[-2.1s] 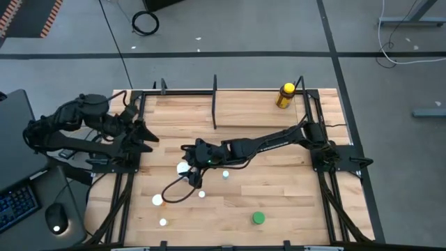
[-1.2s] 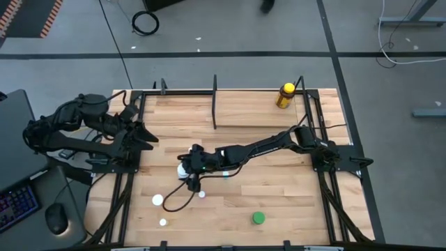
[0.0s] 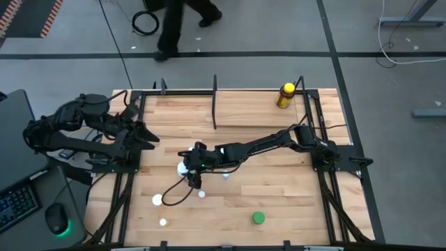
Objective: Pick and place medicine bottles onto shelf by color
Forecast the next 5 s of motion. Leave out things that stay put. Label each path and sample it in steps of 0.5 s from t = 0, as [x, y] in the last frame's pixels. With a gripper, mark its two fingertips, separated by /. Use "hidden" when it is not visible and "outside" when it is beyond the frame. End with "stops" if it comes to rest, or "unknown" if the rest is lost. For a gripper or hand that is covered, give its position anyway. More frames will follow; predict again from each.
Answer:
large white medicine bottle: [185, 171] [185, 171] [198, 162] hidden hidden hidden hidden [260, 98] [248, 95] [235, 92] [230, 91]
robot's left gripper: [160, 141]/[156, 148] [163, 142]/[159, 148] [165, 137]/[160, 145] [175, 129]/[169, 138] [182, 129]/[177, 137] [184, 124]/[179, 132] [185, 119]/[181, 126] [181, 97]/[185, 100] [191, 89]/[197, 90] [188, 85]/[195, 85] [186, 84]/[194, 85]
robot's right gripper: [182, 174]/[185, 161] [182, 174]/[185, 163] [195, 163]/[199, 152] [227, 150]/[234, 141] [240, 145]/[250, 139] [243, 130]/[254, 124] [246, 109]/[256, 103] [247, 95]/[256, 88] [245, 85]/[253, 78] [229, 88]/[235, 81] [225, 89]/[231, 82]

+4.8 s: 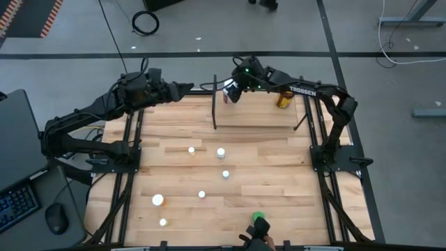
robot's left gripper: [186, 85]/[194, 85] [184, 81]/[193, 82] [190, 84]/[200, 85] [187, 80]/[198, 81] [185, 77]/[196, 78] [186, 79]/[197, 79] [189, 82]/[199, 83] [190, 82]/[200, 84] [191, 83]/[200, 85] [191, 83]/[201, 85] [194, 85]/[202, 88]
robot's right gripper: [226, 89]/[232, 82] [225, 86]/[232, 80] [226, 87]/[233, 80] [228, 85]/[235, 78] [229, 87]/[236, 80] [227, 88]/[233, 82] [225, 91]/[233, 83] [223, 93]/[231, 84] [223, 89]/[231, 81] [221, 87]/[230, 80] [219, 82]/[227, 74]

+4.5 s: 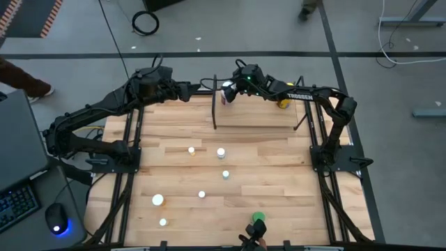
robot's left gripper: [191, 83]/[201, 85] [194, 85]/[202, 88] [196, 84]/[203, 88] [198, 89]/[205, 93] [201, 101]/[207, 106] [200, 122]/[203, 131] [198, 131]/[200, 142] [198, 136]/[201, 147] [196, 144]/[201, 153] [192, 152]/[197, 162] [190, 153]/[195, 163]
robot's right gripper: [221, 87]/[230, 80] [219, 82]/[227, 74] [221, 74]/[230, 65] [230, 97]/[238, 87] [231, 124]/[240, 116] [232, 153]/[243, 146] [251, 197]/[264, 191] [253, 219]/[266, 210] [254, 227]/[264, 215] [255, 222]/[266, 209] [256, 226]/[266, 213]

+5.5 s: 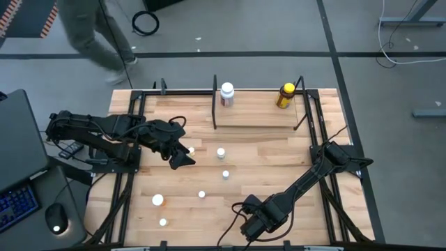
green-capped medicine bottle: hidden hidden hidden hidden hidden [259, 103] [265, 96] stops
robot's left gripper: [190, 153]/[195, 163] [190, 153]/[195, 163] [189, 154]/[195, 164] [188, 160]/[192, 170] [188, 160]/[193, 169] [192, 148]/[199, 156] [196, 139]/[204, 145] stops
robot's right gripper: [254, 226]/[265, 214] [256, 224]/[263, 215] [254, 217]/[261, 209] [246, 179]/[254, 172] [244, 134]/[252, 129] [257, 103]/[264, 98] [263, 96]/[269, 91] [260, 97]/[266, 92] [261, 96]/[268, 91] [260, 97]/[270, 89] [258, 102]/[269, 94]

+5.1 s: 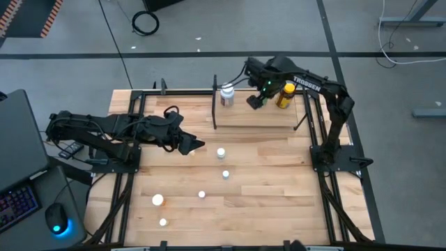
robot's left gripper: [197, 137]/[205, 143] [194, 136]/[202, 144] [182, 132]/[191, 138] [175, 133]/[185, 139] [170, 134]/[180, 140] [168, 135]/[178, 140] [168, 135]/[178, 140] [168, 135]/[178, 140] [168, 135]/[178, 140] [168, 137]/[178, 142] [168, 139]/[178, 144]
robot's right gripper: [257, 107]/[268, 98] [248, 132]/[259, 122] [228, 150]/[239, 142] [219, 157]/[230, 149] [217, 157]/[228, 150] stops

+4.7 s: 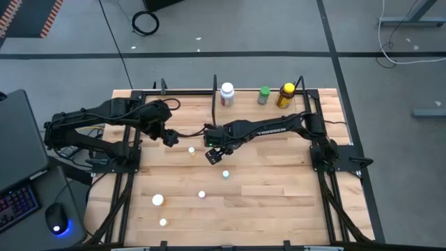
small white medicine bottle: hidden hidden [221, 153] [222, 153] [223, 153] [226, 151] [230, 148] [236, 143] [241, 144] [246, 145] [249, 145]
robot's right gripper: [216, 157]/[227, 149] [214, 153]/[225, 146] [215, 154]/[225, 148] [216, 154]/[225, 148] [217, 154]/[226, 149] [221, 154]/[226, 150] [228, 150]/[230, 148] [231, 146]/[235, 142] [239, 158]/[239, 145] [240, 156]/[237, 145] [244, 158]/[240, 148]

